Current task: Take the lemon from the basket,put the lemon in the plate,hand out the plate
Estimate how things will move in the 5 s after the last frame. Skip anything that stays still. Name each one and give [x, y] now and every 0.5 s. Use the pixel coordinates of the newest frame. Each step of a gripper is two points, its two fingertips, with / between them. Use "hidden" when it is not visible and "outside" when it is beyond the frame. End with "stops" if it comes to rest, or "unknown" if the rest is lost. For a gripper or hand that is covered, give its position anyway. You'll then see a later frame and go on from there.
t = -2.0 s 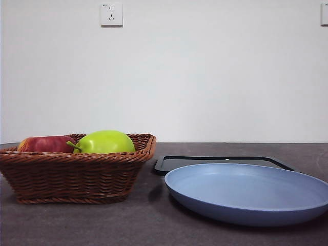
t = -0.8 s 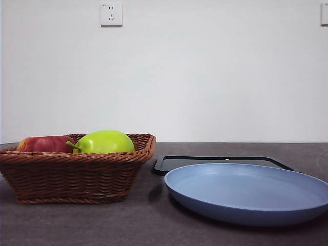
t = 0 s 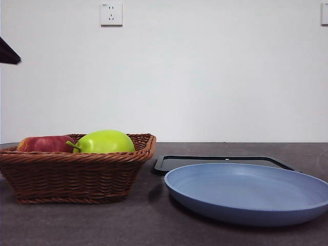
blue plate: [250, 194] [250, 194] [251, 193] [258, 173] [264, 141] [265, 131] [265, 135] [265, 145] [265, 146] [265, 149] [242, 136]
yellow lemon: hidden hidden hidden hidden hidden hidden hidden [247, 49] [254, 113] [256, 128] [233, 120]
left gripper: [18, 63]/[20, 60] [47, 75]/[62, 60] [49, 74]/[69, 53] [57, 74]/[84, 49] [83, 109]/[113, 94] [93, 143]/[123, 136] [122, 127]/[152, 121] [214, 61]/[256, 47] [230, 114]/[276, 111] [230, 119]/[279, 112] outside
right gripper: outside [318, 158]/[327, 162] [313, 183]/[326, 191] outside outside outside outside outside outside outside [286, 125]/[294, 128]

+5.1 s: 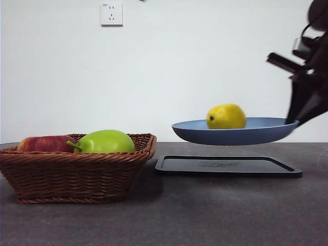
blue plate: [235, 131] [218, 159] stops
yellow lemon: [226, 118] [213, 149] stops
left gripper: outside outside outside outside [39, 36]/[42, 33] [16, 30]/[19, 27] [6, 18]/[9, 15] outside outside outside outside
right gripper: [286, 125]/[294, 128] [260, 156]/[267, 159] [252, 150]/[276, 161] [265, 70]/[271, 73] outside [295, 12]/[297, 14] [307, 26]/[309, 30] stops

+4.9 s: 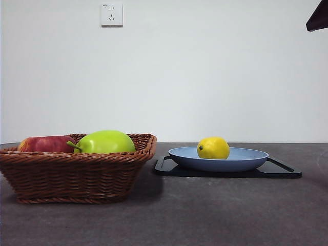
right gripper: [307, 26]/[309, 31] [307, 26]/[309, 31] [317, 23]/[319, 27] outside outside outside outside outside outside outside outside

